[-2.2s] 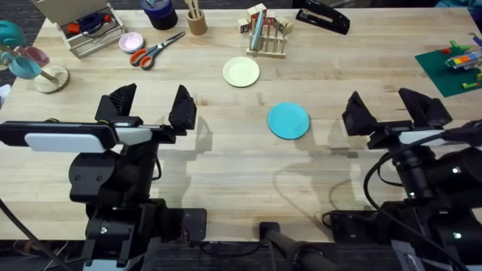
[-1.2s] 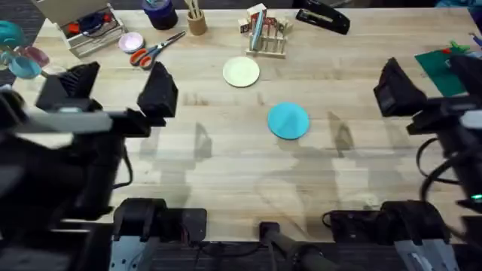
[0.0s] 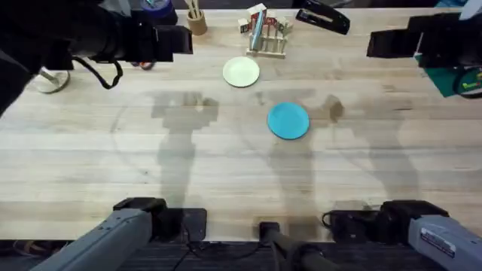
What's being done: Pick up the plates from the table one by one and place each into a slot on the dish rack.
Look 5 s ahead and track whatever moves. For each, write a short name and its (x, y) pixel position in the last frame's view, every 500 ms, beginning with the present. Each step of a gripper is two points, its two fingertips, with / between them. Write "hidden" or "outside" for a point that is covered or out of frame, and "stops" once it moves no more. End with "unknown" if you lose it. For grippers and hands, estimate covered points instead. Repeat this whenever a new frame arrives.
robot's left gripper: (134, 44)/(178, 44) (161, 40)/(162, 40) (207, 25)/(207, 25) (224, 42)/(224, 42) (230, 59)/(230, 59) (232, 69)/(232, 69) stops
robot's right gripper: (376, 46)/(425, 44) (376, 46)/(425, 44) (376, 46)/(425, 44) (376, 46)/(425, 44) (376, 46)/(425, 44) (376, 46)/(425, 44) (376, 47)/(424, 45) (375, 47)/(424, 45) (367, 44)/(410, 49) (324, 42)/(350, 59) (280, 42)/(303, 56)

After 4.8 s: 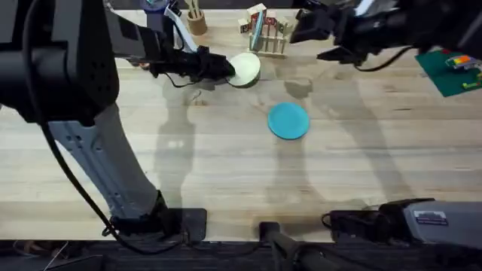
cream plate: (242, 69) (242, 69) (242, 69) (242, 69) (242, 69) (242, 68) (241, 66) (242, 63) (253, 53) (276, 48) (307, 47)
robot's left gripper: (233, 70)/(233, 70) (233, 70)/(233, 70) (233, 70)/(233, 70) (233, 70)/(233, 70) (233, 70)/(233, 70) (233, 70)/(233, 70) (232, 70)/(232, 70) (232, 70)/(232, 70) (219, 60)/(219, 60) (193, 40)/(193, 40) (169, 47)/(169, 47)
robot's right gripper: (295, 40)/(319, 55) (263, 49)/(285, 62) (249, 55)/(271, 68) (242, 55)/(263, 67) (240, 59)/(261, 71) (237, 61)/(256, 72) (249, 65)/(250, 66) (249, 65)/(249, 65) (258, 55)/(258, 55) (292, 44)/(292, 44) (330, 49)/(330, 49)

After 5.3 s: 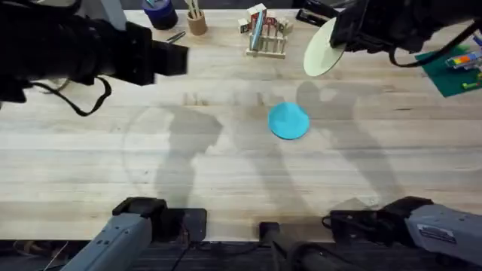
cream plate: (326, 46) (331, 22) (306, 12) (282, 6) (279, 2) (280, 0) (276, 8) (272, 17) (269, 23) (267, 31) (267, 33)
robot's left gripper: (158, 50)/(181, 55) (146, 47)/(192, 58) stops
robot's right gripper: (339, 43)/(339, 44) (350, 16)/(350, 16) outside outside outside outside outside (282, 3)/(282, 3) (278, 13)/(278, 13) (276, 18)/(276, 18) (275, 20)/(276, 20)

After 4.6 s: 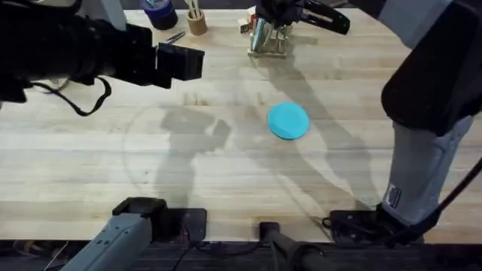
robot's left gripper: (146, 47)/(192, 58) (146, 47)/(192, 58) (146, 47)/(192, 58) (146, 47)/(192, 58) (146, 47)/(192, 58) (146, 47)/(192, 58) (151, 50)/(196, 61) (157, 61)/(201, 70) (218, 74)/(218, 74) (268, 69)/(268, 69) (280, 102)/(281, 102)
robot's right gripper: (276, 20)/(276, 20) (274, 20)/(277, 21) (272, 19)/(279, 21) (277, 5)/(293, 8) (291, 4)/outside (312, 21)/(364, 5) (341, 67)/(394, 52) (349, 95)/(401, 80) stops

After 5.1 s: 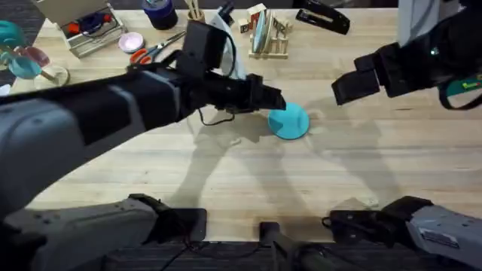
robot's left gripper: (283, 105)/(283, 105) (285, 112)/(285, 112) (283, 119)/(283, 119) stops
robot's right gripper: (349, 95)/(401, 80) (349, 95)/(401, 80) (349, 95)/(401, 80) (349, 95)/(401, 80) (345, 96)/(393, 87) (326, 99)/(359, 101) (311, 109)/(335, 114) (300, 110)/(321, 118) (289, 112)/(308, 117) (302, 113)/(302, 113) (302, 113)/(302, 113)

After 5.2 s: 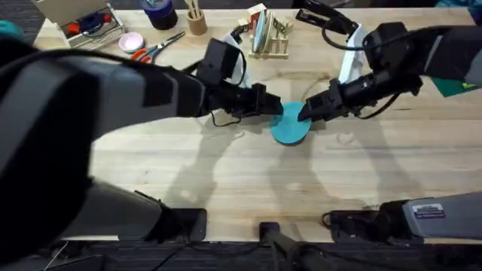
turquoise plate: (291, 123) (304, 93) (309, 61) (312, 27) (316, 2) (302, 2) (297, 2) (293, 2) (289, 9) (286, 16) (284, 20)
robot's left gripper: (281, 111)/(281, 111) (258, 102)/(258, 102) (221, 99)/(221, 99) (191, 78)/(230, 92) stops
robot's right gripper: (302, 119)/(302, 119) (315, 89)/(315, 89) (319, 55)/(319, 55) (324, 22)/(324, 22) outside outside (309, 0)/(309, 0) outside outside (293, 10)/(293, 10) (291, 11)/(291, 11)

